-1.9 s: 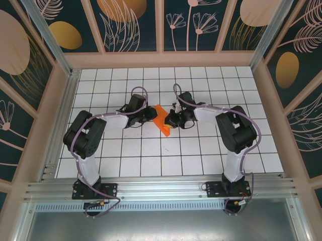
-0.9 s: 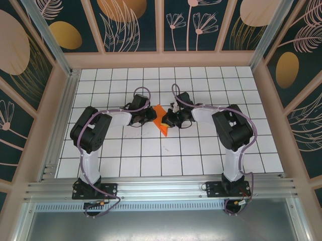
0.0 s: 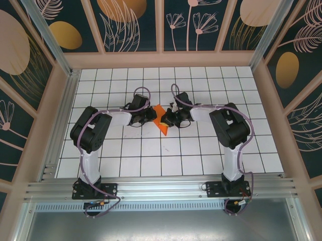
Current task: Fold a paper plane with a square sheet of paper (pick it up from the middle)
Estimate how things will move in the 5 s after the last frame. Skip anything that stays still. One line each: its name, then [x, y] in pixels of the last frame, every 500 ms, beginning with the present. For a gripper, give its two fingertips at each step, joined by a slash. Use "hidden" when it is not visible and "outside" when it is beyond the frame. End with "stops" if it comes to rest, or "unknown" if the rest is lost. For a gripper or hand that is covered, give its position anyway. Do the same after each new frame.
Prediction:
robot's left gripper: [154, 117]/[155, 116] [154, 117]/[155, 116] [154, 117]/[156, 116] [154, 117]/[156, 116] [154, 117]/[156, 116] [154, 121]/[156, 120] [156, 122]/[158, 121] [156, 124]/[158, 123] [156, 124]/[157, 124] [158, 122]/[158, 122] [158, 125]/[158, 125]

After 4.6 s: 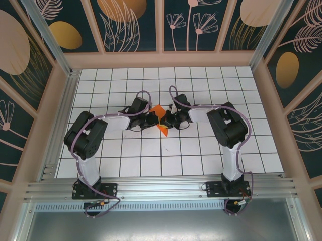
robot's left gripper: [158, 122]/[158, 122] [158, 125]/[158, 125] [157, 125]/[157, 125] [158, 124]/[158, 124] [158, 124]/[158, 124] [158, 124]/[158, 124] [158, 123]/[158, 123] [158, 123]/[158, 123] [158, 122]/[159, 122] [164, 132]/[164, 132] [165, 133]/[165, 133]
robot's right gripper: [160, 125]/[160, 125] [160, 125]/[160, 125] [160, 125]/[160, 125] [162, 126]/[162, 126] [164, 131]/[164, 131] [165, 132]/[165, 132] [166, 131]/[166, 131] [166, 125]/[166, 125] stops

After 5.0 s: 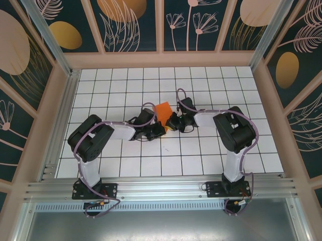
robot's left gripper: [165, 133]/[165, 133] [165, 133]/[165, 133] [164, 133]/[164, 133] [164, 133]/[164, 133] [164, 133]/[164, 133] [164, 133]/[164, 133] [162, 133]/[164, 132] [152, 123]/[158, 122] [158, 123]/[163, 121] [160, 121]/[160, 121] [159, 124]/[159, 124]
robot's right gripper: [166, 126]/[166, 126] [166, 126]/[166, 126] [170, 121]/[170, 121] [165, 124]/[165, 124] [168, 124]/[168, 124] [174, 116]/[174, 116] [179, 110]/[180, 111] [174, 114]/[178, 117] [172, 115]/[176, 117] [171, 115]/[175, 118] [169, 118]/[174, 120]

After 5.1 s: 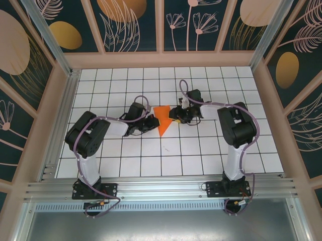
orange paper: [163, 118] [163, 117] [162, 117] [162, 117] [162, 118] [164, 119] [168, 121] [172, 123] stops
robot's left gripper: [159, 124]/[159, 124] [161, 121]/[161, 121] [161, 120]/[161, 120] [161, 120]/[161, 120] [160, 121]/[160, 121] [160, 122]/[160, 122] [154, 120]/[157, 118] [163, 127]/[168, 127] [166, 133]/[171, 134] [167, 133]/[172, 134] [169, 133]/[173, 134]
robot's right gripper: [169, 117]/[173, 119] [169, 117]/[173, 120] [168, 118]/[172, 121] [166, 115]/[170, 119] [168, 117]/[170, 119] [169, 118]/[170, 119] [173, 121]/[173, 121] [179, 126]/[179, 126] [181, 128]/[181, 128] [179, 127]/[179, 127] [178, 126]/[178, 126]

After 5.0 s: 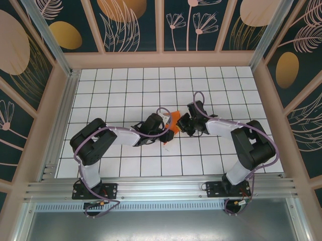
orange paper: [171, 125] [171, 125] [172, 125] [172, 124] [173, 124] [173, 125] [173, 126] [172, 127] [174, 128] [177, 128] [177, 127]
robot's left gripper: [169, 133]/[173, 134] [168, 132]/[173, 134] [168, 133]/[173, 136] [169, 134]/[171, 135] [169, 135]/[169, 135] [169, 137]/[169, 137] [169, 136]/[169, 136] [168, 135]/[172, 138] [169, 136]/[173, 139] stops
robot's right gripper: [178, 126]/[178, 126] [177, 126]/[177, 126] [178, 126]/[178, 126] [179, 125]/[179, 125] [179, 120]/[182, 125] [177, 120]/[181, 125] [175, 122]/[178, 126] [178, 127]/[178, 127] [179, 126]/[179, 126] [181, 128]/[181, 128] [181, 128]/[181, 128]

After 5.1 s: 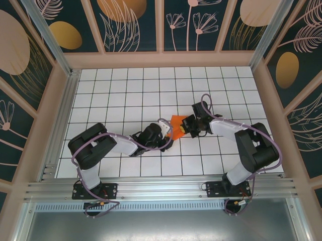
orange paper: [178, 127] [178, 126] [176, 129] [174, 128] [172, 128] [169, 127] [169, 127] [169, 127] [169, 127] [169, 127] [172, 129]
robot's left gripper: [169, 138]/[172, 141] [170, 139]/[170, 139] [169, 140]/[169, 140] [163, 139]/[163, 139] [162, 138]/[162, 138] [163, 137]/[163, 137] [163, 136]/[163, 136] [163, 137]/[163, 137] [164, 137]/[164, 137] [164, 137]/[166, 137] [164, 136]/[167, 136]
robot's right gripper: [182, 129]/[182, 129] [182, 128]/[182, 129] [181, 119]/[185, 125] [180, 105]/[190, 107] [175, 112]/[184, 118] [170, 116]/[177, 121] [168, 120]/[175, 125] [167, 120]/[174, 124] [168, 122]/[173, 126] [170, 124]/[172, 125] [172, 125]/[172, 125]

